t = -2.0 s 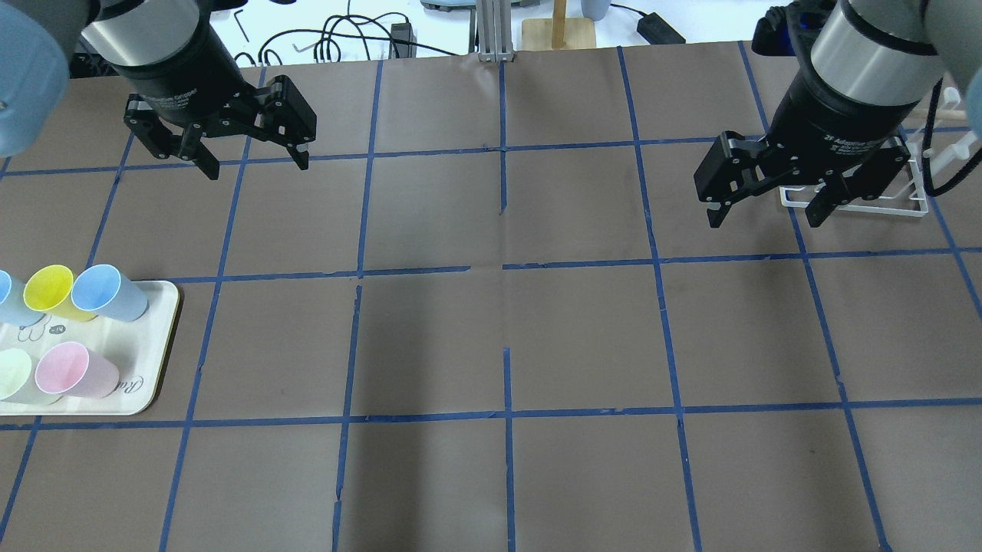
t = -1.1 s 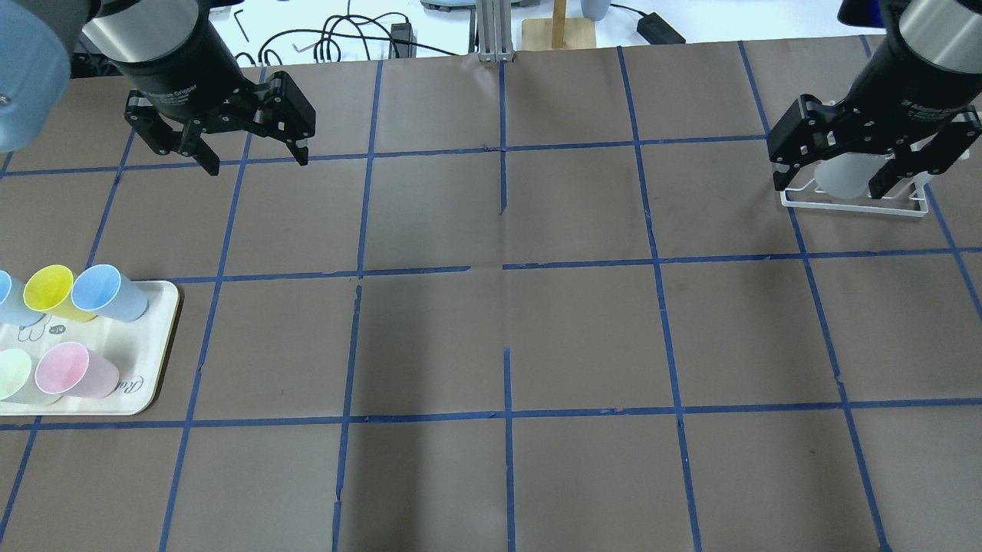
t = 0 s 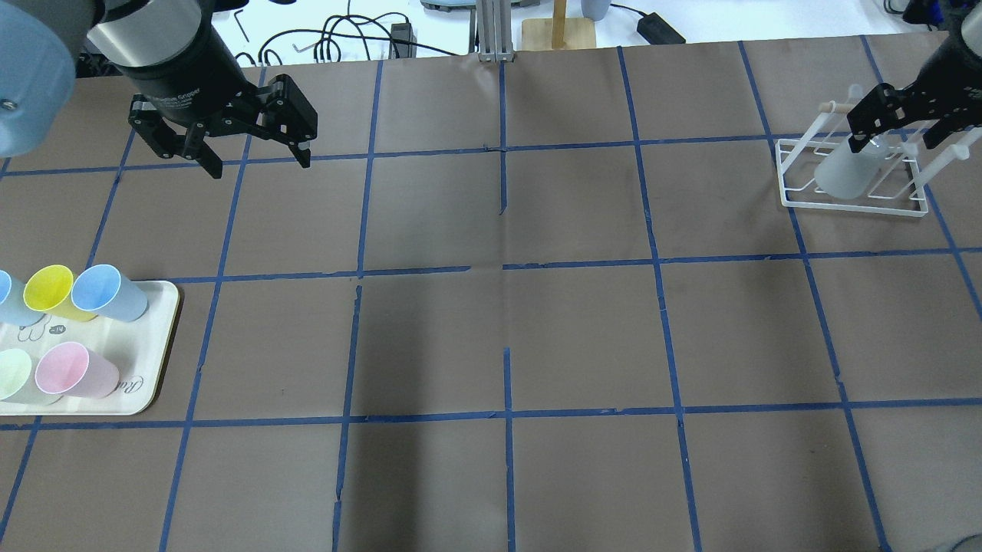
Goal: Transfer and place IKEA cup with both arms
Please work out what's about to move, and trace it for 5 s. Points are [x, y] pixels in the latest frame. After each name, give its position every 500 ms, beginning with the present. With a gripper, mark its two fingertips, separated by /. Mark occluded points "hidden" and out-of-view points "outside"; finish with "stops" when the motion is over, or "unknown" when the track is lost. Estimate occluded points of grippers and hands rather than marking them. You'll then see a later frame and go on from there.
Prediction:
pale grey plastic cup: [850, 167] [850, 167] [850, 167] [850, 167] [850, 167] [850, 167] [850, 167] [852, 166] [859, 161] [869, 153] [889, 136]
robot's right gripper: [857, 145]/[927, 141] [849, 147]/[914, 142] [841, 151]/[901, 147] [842, 149]/[900, 145] [838, 151]/[896, 147] [837, 153]/[893, 149] [836, 154]/[889, 151] [841, 148]/[888, 145] [844, 147]/[886, 144] [853, 137]/[897, 134] [879, 113]/[926, 109]

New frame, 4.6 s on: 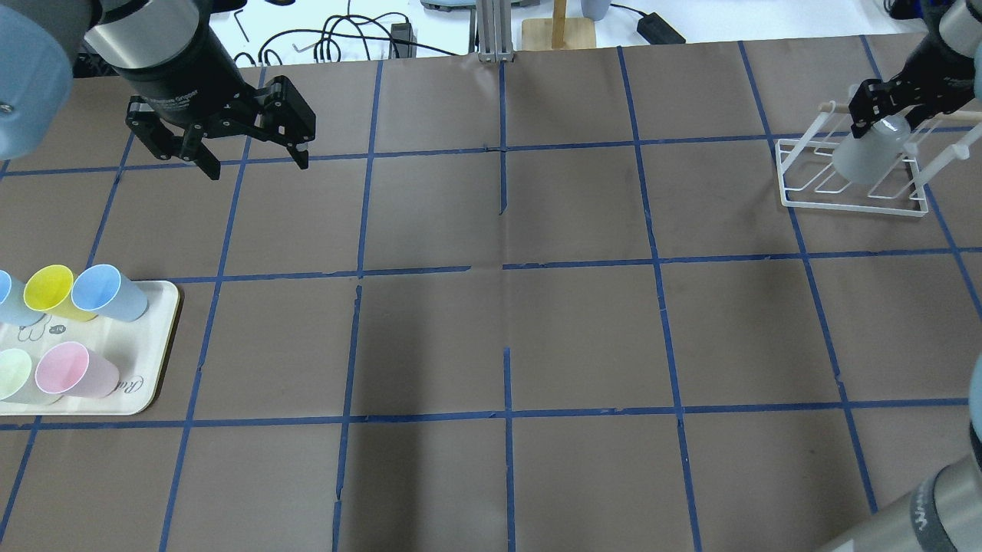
pale grey plastic cup: [872, 150] [886, 131] [846, 119] [720, 106] [642, 87] [589, 91] [565, 84] [542, 74] [532, 75] [511, 73] [487, 72]
robot's left gripper: [220, 172]/[300, 162] [221, 172]/[301, 162] [222, 174]/[301, 161] [250, 190]/[311, 147] [342, 154]/[363, 72] [410, 107]/[403, 11] [462, 136]/[460, 48] [471, 113]/[463, 13] [470, 92]/outside [482, 80]/outside [491, 76]/outside
robot's right gripper: [861, 130]/[905, 126] [887, 107]/[935, 102] [837, 93]/[882, 94] [721, 67]/[748, 94] [648, 41]/[660, 83] [607, 51]/[611, 97] [571, 36]/[573, 88] [564, 32]/[567, 86] [558, 34]/[562, 87] [517, 29]/[523, 85] [510, 29]/[516, 85]

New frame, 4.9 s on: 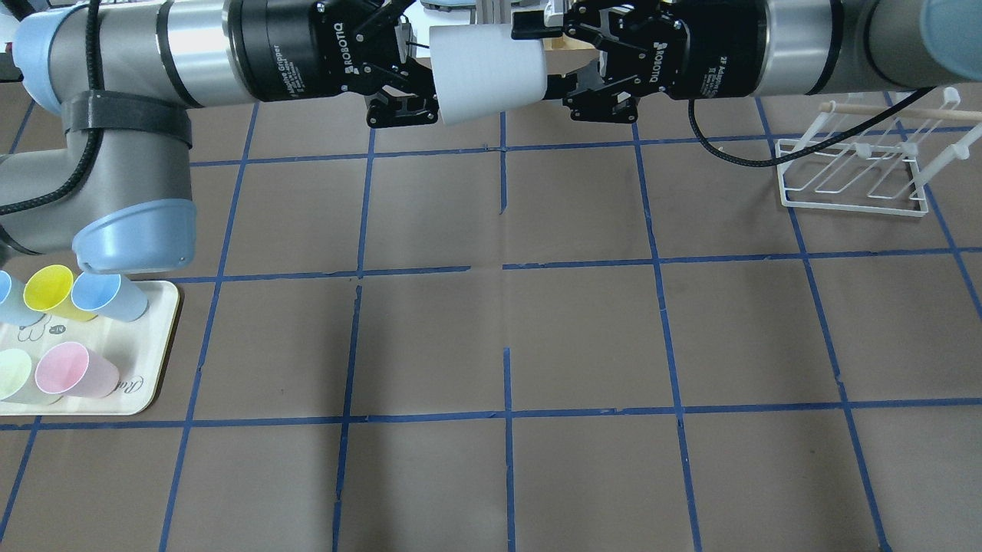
pale grey plastic cup: [486, 72] [488, 70] [489, 67] [489, 66] [488, 64] [480, 62] [459, 59] [438, 56] [377, 86] [242, 181] hidden
robot's left gripper: [491, 76]/outside [488, 71]/outside [488, 53]/outside [489, 48]/outside [492, 31]/[493, 3] [492, 20]/[492, 13] [492, 18]/[492, 12] [464, 1]/outside [404, 53]/[406, 49] [272, 165]/[275, 164] [90, 239]/[93, 239]
robot's right gripper: [510, 29]/[516, 85] [513, 26]/[518, 83] [513, 26]/[519, 83] [513, 26]/[519, 82] [514, 24]/[519, 81] [519, 17]/[525, 89] [547, 2]/[554, 91] [633, 56]/[646, 130] [685, 127]/[722, 179] [731, 176]/[802, 205] [715, 199]/[798, 212]

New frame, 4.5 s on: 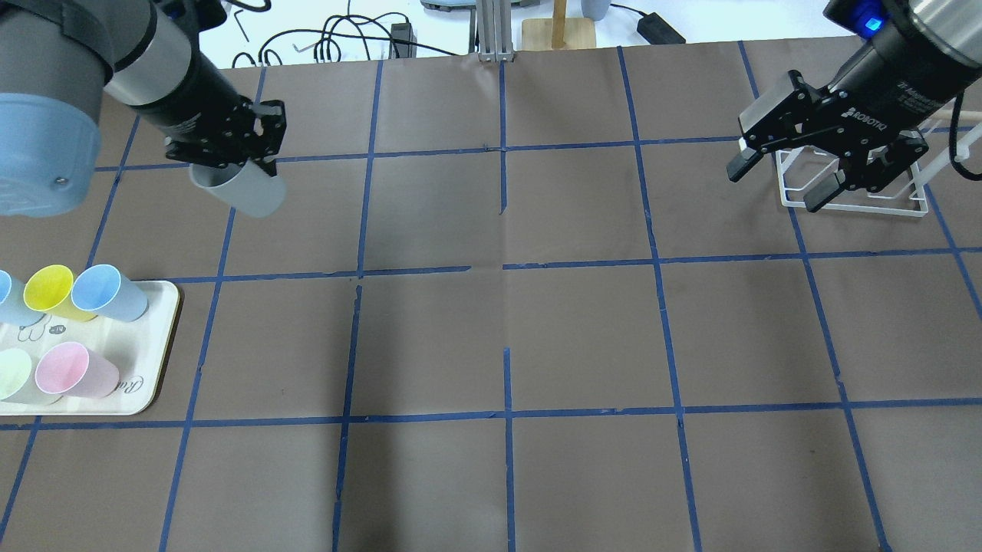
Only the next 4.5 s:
pale grey plastic cup: [239, 182] hidden hidden hidden hidden hidden [9, 340] stops
robot's left gripper: [269, 167]/[272, 166] [87, 241]/[90, 241] outside outside outside outside outside outside outside [50, 222]/[109, 231]
robot's right gripper: [732, 177]/[802, 205] [715, 199]/[798, 212] [714, 221]/[801, 229] [712, 238]/[800, 241] [706, 244]/[793, 247] stops

